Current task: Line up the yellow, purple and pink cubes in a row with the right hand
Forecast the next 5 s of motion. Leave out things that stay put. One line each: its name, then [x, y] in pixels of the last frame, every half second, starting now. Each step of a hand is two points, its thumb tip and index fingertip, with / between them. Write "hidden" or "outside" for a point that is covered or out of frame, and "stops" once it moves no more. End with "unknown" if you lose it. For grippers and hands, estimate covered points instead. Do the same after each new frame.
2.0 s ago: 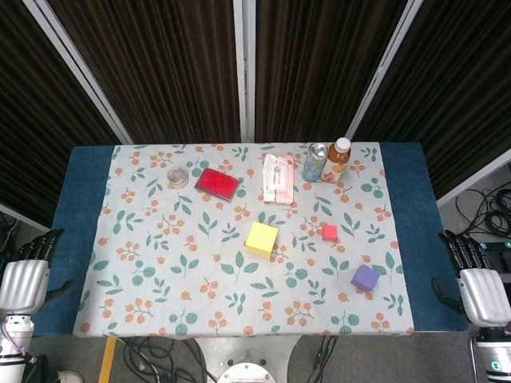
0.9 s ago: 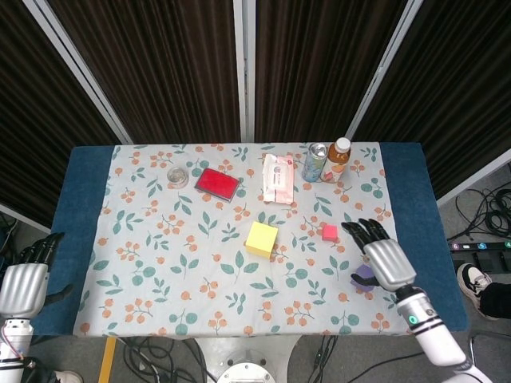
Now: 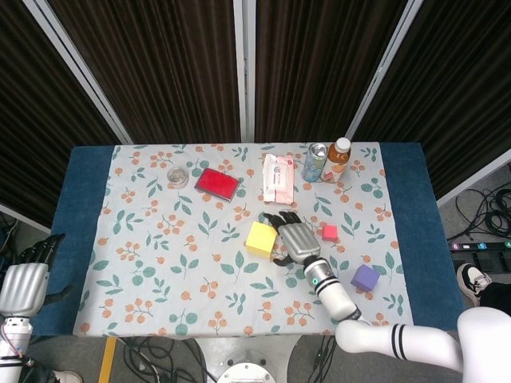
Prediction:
yellow cube: [261, 239] [260, 237] [247, 235] [242, 236] stops
purple cube: [365, 278] [365, 278] [365, 278] [365, 278] [365, 278] [365, 278] [365, 278] [365, 278] [349, 264] [309, 242] [290, 239]
left robot hand: [71, 287]/[65, 234] [71, 287]/[64, 234] [69, 288]/[62, 235] [69, 288]/[62, 236] [71, 288]/[64, 235] [77, 286]/[71, 233] [80, 286]/[74, 232] stops
right robot hand: [274, 260]/[263, 214] [264, 250]/[254, 214] [251, 249]/[237, 216] [251, 250]/[234, 216] [286, 256]/[268, 214] [352, 267]/[334, 226] [372, 283]/[352, 248] [375, 289]/[356, 262] [357, 274]/[344, 251] [315, 251]/[306, 229] [296, 248]/[286, 225]

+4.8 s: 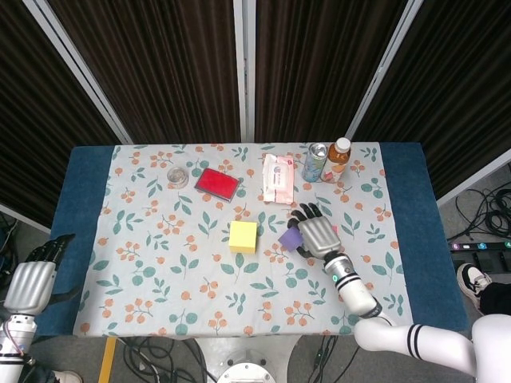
purple cube: [292, 239] [288, 239] [287, 240] [287, 241] [287, 241] [282, 239] [274, 238] [269, 239] stops
right robot hand: [298, 248]/[288, 225] [294, 249]/[284, 225] [293, 254]/[282, 223] [298, 254]/[287, 224] [297, 252]/[288, 227] [289, 247]/[283, 227] [281, 247]/[277, 226] [275, 247]/[271, 226] [273, 247]/[269, 226] [272, 248]/[267, 224] [294, 243]/[289, 216]

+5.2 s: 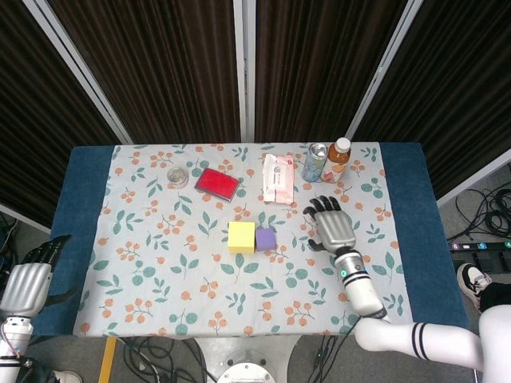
small pink cube: hidden [330, 233] [329, 233] [323, 233] [298, 237] [288, 236] [282, 237] stops
right robot hand: [309, 240]/[303, 212] [330, 242]/[326, 220] [335, 241]/[332, 222] [326, 240]/[323, 225] [303, 242]/[297, 228] [292, 242]/[287, 228] [287, 243]/[281, 228] [285, 244]/[278, 226] [300, 246]/[293, 228] [299, 252]/[291, 233] [293, 256]/[285, 236]

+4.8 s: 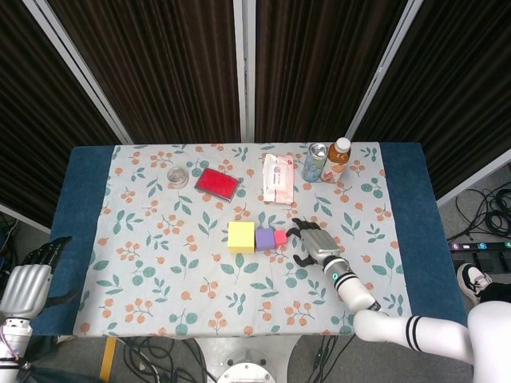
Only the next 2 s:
left robot hand: [77, 290]/[71, 237] [77, 290]/[71, 237] [77, 290]/[70, 236] [73, 286]/[66, 232] [71, 282]/[62, 229]
right robot hand: [294, 255]/[287, 235] [291, 258]/[284, 237] [303, 250]/[295, 227] [356, 245]/[350, 215] [404, 259]/[402, 222]

